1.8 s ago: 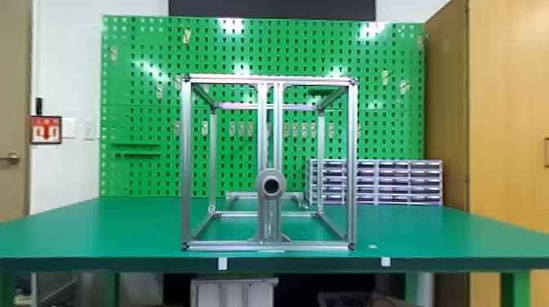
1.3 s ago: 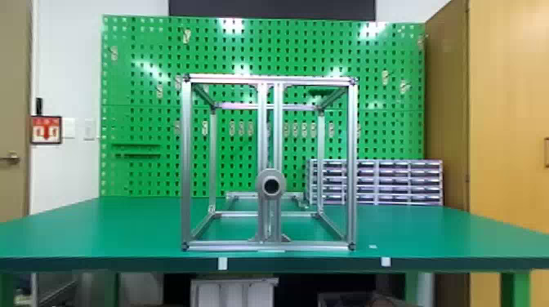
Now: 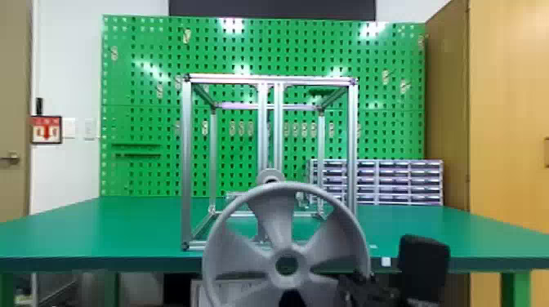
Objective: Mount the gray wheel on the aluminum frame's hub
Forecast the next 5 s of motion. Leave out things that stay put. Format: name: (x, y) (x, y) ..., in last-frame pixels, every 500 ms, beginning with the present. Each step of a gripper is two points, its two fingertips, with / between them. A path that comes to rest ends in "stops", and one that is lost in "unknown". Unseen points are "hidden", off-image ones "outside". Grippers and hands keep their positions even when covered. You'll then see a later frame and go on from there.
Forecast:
gray five-spoke wheel: (287, 265) (287, 237) (288, 209) (284, 199) (279, 199) (279, 199) (278, 199) (275, 200) (270, 203) (265, 205) (263, 204)
robot's left gripper: outside outside outside outside outside outside (153, 293)/(206, 297) (168, 270)/(219, 265) (178, 251)/(221, 237) (178, 232)/(213, 219) (182, 231)/(210, 220)
robot's right gripper: (353, 269)/(359, 270) (355, 242)/(360, 243) (350, 219)/(355, 220) (345, 210)/(350, 212) (340, 213)/(345, 215) (343, 211)/(348, 212) (338, 213)/(343, 214) (338, 212)/(343, 213) (331, 214)/(336, 216) stops

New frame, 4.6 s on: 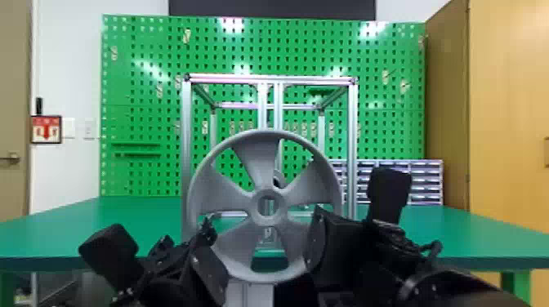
gray five-spoke wheel: (264, 206) (263, 204) (263, 203) (264, 202) (265, 202) (267, 197) (269, 192) (270, 189) stops
robot's left gripper: (178, 231)/(212, 217) (185, 231)/(211, 221) (200, 223)/(214, 217) (204, 218)/(214, 215) (200, 214)/(210, 210) (206, 204)/(216, 201) (205, 201)/(214, 198) (206, 199)/(216, 196) (207, 196)/(216, 193) stops
robot's right gripper: (328, 215)/(333, 216) (327, 214)/(332, 215) (327, 215)/(332, 216) (328, 215)/(333, 216) (329, 212)/(334, 213) (330, 206)/(335, 207) (330, 204)/(334, 205) stops

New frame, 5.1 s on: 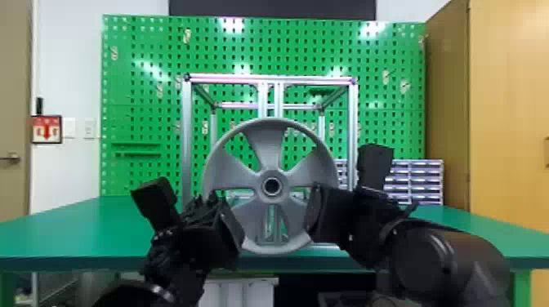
robot's left gripper: (206, 192)/(216, 189) (204, 190)/(214, 188) (201, 190)/(211, 187) (201, 190)/(211, 187) (195, 192)/(215, 186) (193, 194)/(226, 185) (190, 197)/(231, 186) (189, 199)/(230, 188) (177, 199)/(222, 190) (158, 210)/(207, 204) (138, 244)/(191, 243)
robot's right gripper: (329, 201)/(333, 202) (331, 202)/(336, 203) (331, 201)/(336, 202) (332, 201)/(337, 202) (327, 199)/(343, 203) (319, 198)/(354, 206) (315, 197)/(360, 208) (315, 198)/(360, 209) (317, 196)/(364, 208) (335, 206)/(385, 222) (358, 240)/(410, 256)

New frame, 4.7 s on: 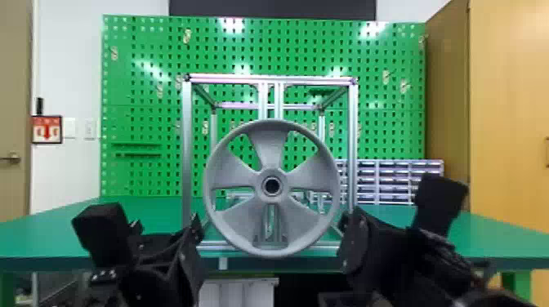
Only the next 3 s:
robot's left gripper: (151, 218)/(201, 214) (123, 267)/(178, 268) outside outside outside outside outside
robot's right gripper: (343, 215)/(393, 231) (368, 264)/(423, 278) outside outside outside outside outside

